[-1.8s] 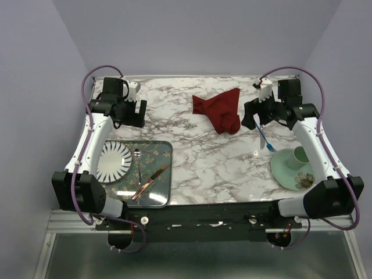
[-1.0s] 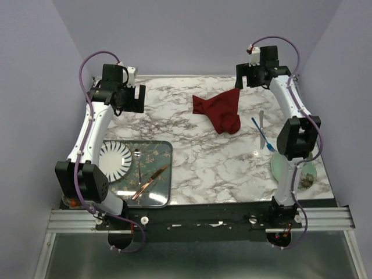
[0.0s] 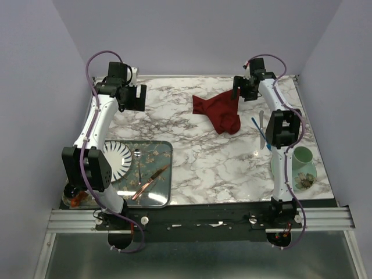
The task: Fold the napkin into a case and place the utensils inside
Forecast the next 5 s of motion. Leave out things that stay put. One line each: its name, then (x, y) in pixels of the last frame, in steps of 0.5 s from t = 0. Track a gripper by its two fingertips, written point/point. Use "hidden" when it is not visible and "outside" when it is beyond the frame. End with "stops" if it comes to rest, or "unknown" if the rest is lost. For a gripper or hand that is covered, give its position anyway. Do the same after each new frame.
dark red napkin: (221, 110) (221, 110) (221, 110) (221, 110) (221, 109) (221, 108) (219, 111) (217, 122) (217, 128) stops
robot's left gripper: (124, 107)/(143, 109) (124, 107)/(142, 108) (123, 107)/(142, 109) (123, 106)/(142, 108) (123, 110)/(141, 111) (122, 109)/(141, 111) (125, 109)/(144, 111) (140, 115)/(156, 117) (191, 118)/(200, 128) (229, 142)/(231, 156) (237, 147)/(238, 159)
robot's right gripper: (231, 100)/(243, 101) (230, 105)/(239, 107) (233, 104)/(233, 104) (230, 105)/(241, 108) (228, 110)/(237, 114) (230, 107)/(230, 107) (221, 95)/(221, 95) (210, 137)/(212, 127) (239, 115)/(248, 112) (245, 119)/(259, 120) (252, 121)/(266, 123)

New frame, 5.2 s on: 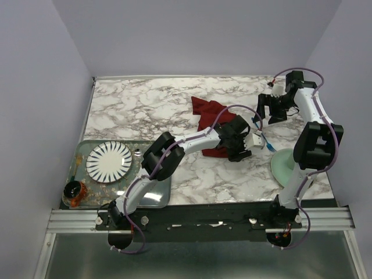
dark red napkin: (217, 128) (217, 128) (216, 128) (214, 126) (211, 124) (208, 121) (206, 126) (205, 127) (203, 118) (199, 95) (193, 92)
robot's left gripper: (238, 150)/(239, 161) (235, 150)/(237, 162) (235, 147)/(237, 160) (231, 154)/(232, 161) (225, 138)/(225, 138) (177, 120)/(177, 120) (173, 121)/(173, 121) (172, 122)/(172, 122) (166, 122)/(166, 122) (141, 74)/(141, 74) (124, 61)/(124, 61)
robot's right gripper: (254, 121)/(268, 123) (253, 121)/(267, 124) (253, 121)/(266, 124) (253, 121)/(266, 123) (250, 122)/(263, 125) (244, 121)/(254, 125) (232, 119)/(239, 122) (229, 127)/(237, 131) (234, 127)/(234, 127) (253, 77)/(253, 77) (275, 52)/(275, 52)

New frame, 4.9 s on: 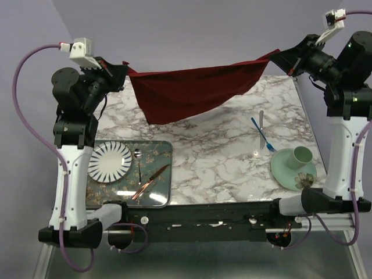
dark red napkin: (192, 90) (200, 101) (202, 56) (201, 69) (202, 114) (202, 118) (200, 119) (196, 124) (195, 124) (196, 117) (195, 117)
robot's left gripper: (127, 64)/(127, 64) (131, 49)/(131, 49) (136, 5)/(136, 5) (146, 71)/(146, 71) (152, 126)/(152, 126) (150, 128)/(150, 128) (148, 132)/(148, 132) (146, 143)/(146, 143) (146, 124)/(146, 124) (147, 97)/(147, 97) (150, 104)/(150, 104)
robot's right gripper: (271, 55)/(271, 55) (269, 44)/(269, 44) (272, 9)/(272, 9) (255, 71)/(255, 71) (249, 123)/(249, 123) (251, 128)/(251, 128) (253, 133)/(253, 133) (257, 141)/(257, 141) (252, 121)/(252, 121) (243, 91)/(243, 91) (239, 99)/(239, 99)

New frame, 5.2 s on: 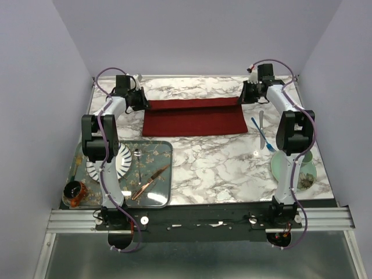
robot's left gripper: (150, 107)/(150, 107) (150, 113)/(150, 113) (143, 113)/(143, 113) (145, 113)/(145, 113) (144, 108)/(147, 107) (134, 97)/(147, 95) (143, 103)/(155, 103) (150, 106)/(157, 108) (154, 109)/(158, 110) (149, 109)/(158, 111) (154, 111)/(154, 111)
robot's right gripper: (239, 103)/(239, 103) (243, 110)/(243, 110) (251, 111)/(251, 111) (246, 106)/(246, 106) (239, 101)/(247, 102) (241, 90)/(256, 91) (235, 98)/(248, 99) (233, 106)/(245, 106) (234, 108)/(240, 108) (234, 108)/(243, 107) (236, 107)/(236, 107)

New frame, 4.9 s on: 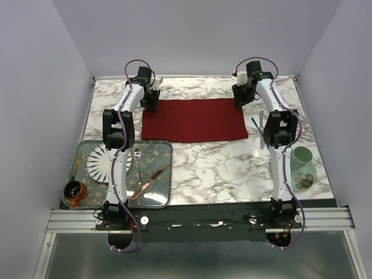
dark red napkin: (194, 120) (194, 120) (198, 117) (199, 120) (199, 121) (200, 125) (201, 131) stops
blue fork: (264, 137) (264, 137) (264, 137) (264, 137) (264, 137) (261, 137) (259, 145) stops
robot's left gripper: (152, 111)/(156, 111) (156, 108)/(156, 108) (158, 91)/(168, 94) (159, 115)/(163, 115) (165, 121)/(166, 121) (164, 115)/(167, 116) (164, 116)/(170, 118) (163, 121)/(168, 122) (163, 121)/(168, 123) (163, 124)/(168, 126) (163, 125)/(168, 126)
robot's right gripper: (235, 108)/(239, 106) (236, 111)/(236, 111) (237, 130)/(238, 130) (224, 145)/(224, 144) (237, 127)/(238, 127) (233, 147)/(233, 147) (212, 147)/(212, 147) (247, 139)/(248, 139) (252, 148)/(254, 148) (255, 136)/(257, 136) (259, 148)/(261, 147)

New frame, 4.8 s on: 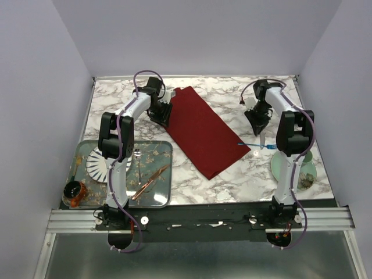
blue fork: (259, 145) (259, 141) (258, 137) (255, 132) (253, 130) (254, 131) (258, 136) (260, 138) (260, 138) (261, 140) (270, 127)
robot's right gripper: (255, 135)/(257, 134) (257, 150)/(259, 149) (255, 142)/(257, 141) (258, 134)/(261, 133) (248, 127)/(251, 126) (248, 134)/(250, 132) (255, 135)/(258, 133) (250, 136)/(257, 130) (252, 142)/(256, 135) (254, 144)/(255, 140) (259, 136)/(259, 136)

